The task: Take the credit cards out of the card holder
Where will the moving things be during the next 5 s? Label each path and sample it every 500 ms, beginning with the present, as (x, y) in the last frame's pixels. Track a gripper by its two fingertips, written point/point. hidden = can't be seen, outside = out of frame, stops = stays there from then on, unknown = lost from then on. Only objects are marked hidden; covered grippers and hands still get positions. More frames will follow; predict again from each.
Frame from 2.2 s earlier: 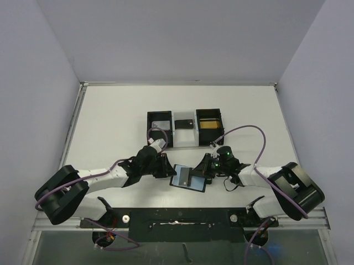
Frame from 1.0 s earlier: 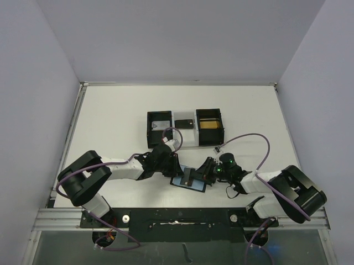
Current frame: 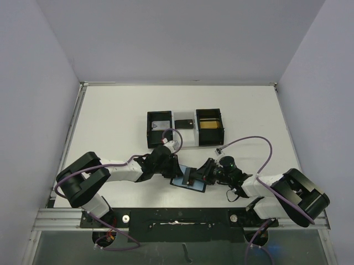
black credit card: (189, 177) (189, 177) (190, 177) (193, 177) (195, 176) (197, 169) (195, 167) (188, 171) (194, 160) (210, 139) (232, 121)
robot's left gripper: (183, 176)/(183, 176) (183, 176)/(183, 176) (183, 176)/(183, 176) (183, 176)/(183, 176) (183, 177)/(183, 177) (180, 176)/(180, 176) (171, 173)/(176, 174) (154, 171)/(164, 170) (144, 163)/(155, 160) (126, 146)/(139, 143) (120, 145)/(133, 142)
robot's right gripper: (191, 175)/(191, 176) (190, 178)/(192, 179) (192, 178)/(192, 178) (194, 177)/(195, 177) (196, 176)/(196, 176) (200, 166)/(200, 166) (195, 169)/(195, 169) (188, 173)/(188, 173) (191, 165)/(191, 165) (210, 141)/(210, 141) (227, 120)/(227, 120)

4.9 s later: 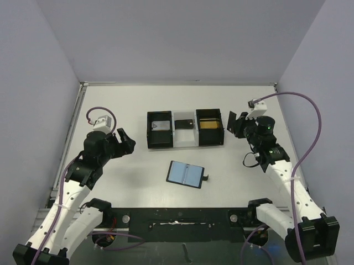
black credit card: (232, 121) hidden hidden hidden hidden hidden (184, 125) stops
robot's left gripper: (121, 144)/(134, 142) (117, 144)/(130, 140) (116, 144)/(129, 140) (117, 145)/(130, 141) (117, 145)/(130, 141) (117, 145)/(129, 141) (117, 145)/(130, 141) (119, 146)/(132, 142) (125, 148)/(137, 145) (151, 158)/(159, 156) (167, 167)/(173, 166)
robot's right gripper: (231, 123)/(231, 123) (193, 123)/(193, 123) (187, 119)/(187, 119) (185, 120)/(185, 120) (186, 120)/(186, 120) (184, 123)/(185, 121) (185, 126)/(186, 120) (182, 121)/(186, 114) (195, 122)/(209, 116) (190, 159)/(199, 160) (192, 173)/(201, 175)

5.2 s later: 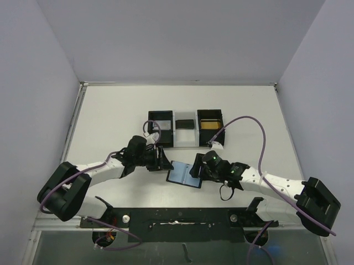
robot's left gripper: (168, 168)/(173, 168) (172, 172)/(175, 172) (179, 172)/(179, 172) (179, 171)/(181, 171) (173, 170)/(177, 170) (174, 170)/(177, 170) (175, 170)/(178, 170) (175, 171)/(178, 171) (177, 173)/(178, 173) (178, 173)/(178, 173) (181, 172)/(181, 172)
robot's right gripper: (191, 173)/(200, 174) (186, 172)/(195, 173) (182, 171)/(189, 172) (187, 170)/(191, 171) (192, 169)/(200, 171) (194, 172)/(202, 175) (196, 172)/(204, 174) (197, 173)/(205, 175) (197, 174)/(203, 175) (193, 174)/(195, 174) (193, 173)/(195, 174)

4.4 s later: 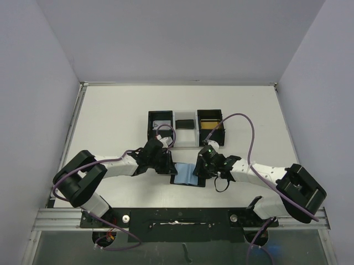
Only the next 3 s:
robot's left gripper: (177, 173)/(178, 173) (179, 172)/(179, 172) (184, 171)/(184, 171) (179, 170)/(179, 170) (169, 169)/(175, 169) (147, 151)/(158, 151) (116, 131)/(130, 129)
robot's right gripper: (194, 174)/(196, 174) (193, 173)/(195, 174) (193, 173)/(195, 174) (198, 169)/(205, 170) (185, 170)/(191, 170) (191, 129)/(207, 129) (235, 112)/(256, 115)

